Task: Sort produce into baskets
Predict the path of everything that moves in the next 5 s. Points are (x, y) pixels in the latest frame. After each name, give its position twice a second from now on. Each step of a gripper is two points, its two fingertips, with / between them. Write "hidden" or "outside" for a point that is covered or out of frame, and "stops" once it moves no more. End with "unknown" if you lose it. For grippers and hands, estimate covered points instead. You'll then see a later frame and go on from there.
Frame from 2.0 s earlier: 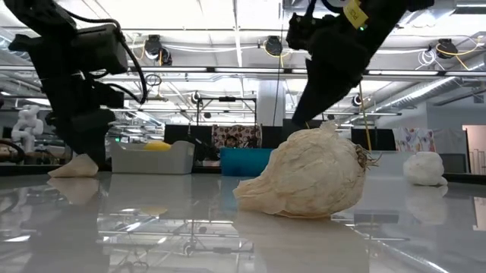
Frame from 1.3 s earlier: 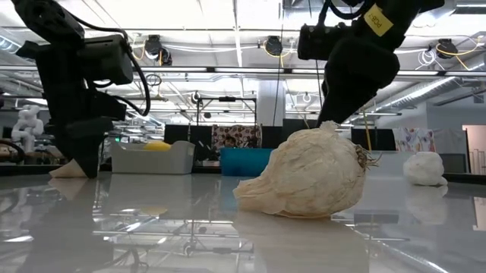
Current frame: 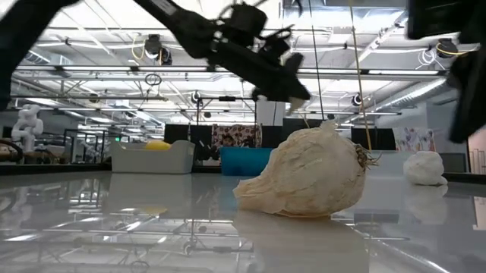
small garlic bulb: (296, 99) (350, 102) (344, 121) (350, 138) (360, 153) (369, 169) stops
robot's left gripper: (302, 101)/(310, 98) (353, 108)/(363, 105) (344, 124)/(352, 119) (351, 133)/(360, 128) (351, 135)/(362, 130) (349, 120)/(363, 112) (308, 110)/(318, 104) (242, 57)/(233, 31) outside (369, 79)/(351, 61) (347, 135)/(327, 154)
robot's right gripper: (468, 129)/(454, 143) outside (472, 84)/(476, 121) (466, 89)/(465, 121) (470, 94)/(466, 126) (465, 95)/(462, 126) (481, 106)/(462, 130) outside outside outside outside

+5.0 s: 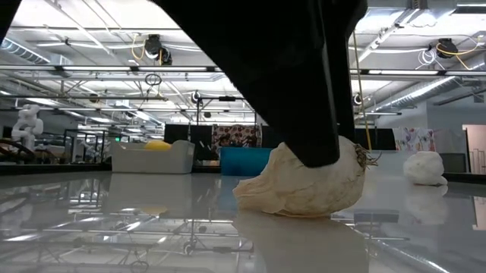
beige garlic bulb with roots: (305, 173) (287, 177) (286, 178) (279, 144) (368, 30) (363, 64) (360, 90) (351, 122) (348, 131) (349, 141) (355, 168)
robot's left gripper: (347, 135)/(327, 154) (338, 197)/(317, 238) (327, 204)/(300, 240) (321, 162)/(305, 169) (386, 30)/(393, 21) (374, 54)/(384, 47) (359, 84)/(369, 80) (346, 119)/(355, 116) (348, 125)/(356, 122) (347, 126)/(361, 122) (353, 116)/(365, 110)
robot's right gripper: outside outside outside outside outside outside (478, 129)/outside (435, 134)/(458, 172) (444, 135)/(465, 174) (443, 129)/(464, 172) (476, 137)/outside

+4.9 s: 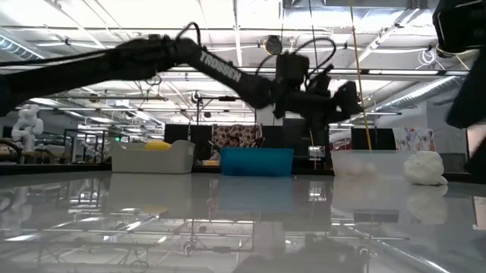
robot's left gripper: (351, 116)/(364, 109) (327, 111)/(335, 105) (253, 77)/(247, 60) (91, 60)/(58, 23) outside outside outside outside outside outside (147, 38)/(122, 25)
robot's right gripper: (449, 126)/(468, 172) outside (473, 187)/(447, 202) (433, 183)/(415, 195) (363, 174)/(360, 185) (376, 176)/(369, 189) stops

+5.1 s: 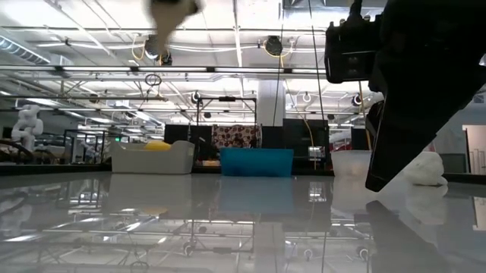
long-stemmed garlic bulb: (169, 17) (303, 77) (355, 120) (341, 133) (345, 138) (348, 163) (350, 168) stops
robot's left gripper: (198, 15)/(181, 5) (312, 69)/(316, 64) (357, 111)/(365, 107) (342, 127)/(350, 122) (347, 130)/(356, 126) (351, 125)/(367, 120) (344, 97)/(360, 95) (298, 100)/(306, 98) (251, 111)/(251, 106) (226, 81)/(224, 74) (227, 106)/(226, 93)
robot's right gripper: (376, 176)/(371, 189) (422, 177)/(404, 194) (427, 184)/(393, 191) (351, 173)/(350, 180) (347, 173)/(347, 180) (346, 175)/(343, 179) (355, 92)/(357, 108) (388, 30)/(392, 56) (392, 31)/(393, 54) (392, 36)/(389, 56) (427, 89)/(437, 95)

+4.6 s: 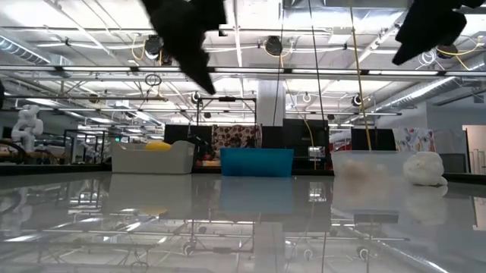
white garlic bulb: (424, 168) (424, 168) (424, 168) (424, 168) (424, 168) (400, 148) (371, 124) (376, 140) (384, 167) stops
robot's left gripper: (215, 93)/(212, 86) (235, 94)/(234, 78) (244, 77)/(242, 57) (244, 77)/(241, 59) (242, 81)/(239, 64) (240, 85)/(236, 68) (240, 85)/(236, 69) (238, 89)/(234, 76) (236, 93)/(232, 81) (237, 92)/(233, 79) (243, 79)/(240, 64)
robot's right gripper: (395, 41)/(393, 62) (429, 93)/(445, 97) (413, 115)/(432, 112) (412, 154)/(435, 148) (411, 173)/(435, 169) (398, 156)/(407, 155) (364, 123)/(373, 121) (358, 127)/(375, 124) (355, 118)/(375, 124) (407, 83)/(432, 99) outside

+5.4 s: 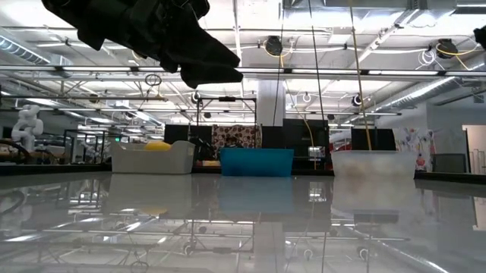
tan garlic bulb: hidden hidden hidden hidden (388, 111) (372, 127) (365, 156) (364, 165) stops
robot's left gripper: (243, 79)/(240, 64) (243, 79)/(240, 63) (243, 79)/(240, 63) (244, 78)/(241, 62) (243, 81)/(239, 65) (240, 86)/(236, 71) (238, 90)/(233, 78) (227, 64)/(220, 51) (179, 38)/(173, 25) (150, 67)/(144, 55) (141, 87)/(139, 76)
robot's right gripper: outside outside outside (481, 132)/(482, 130) (375, 109)/(383, 106) (357, 124)/(365, 121) (354, 131)/(372, 127) (332, 70)/(346, 80) (343, 59)/(350, 74) (349, 69)/(349, 73) (344, 77)/(344, 77)

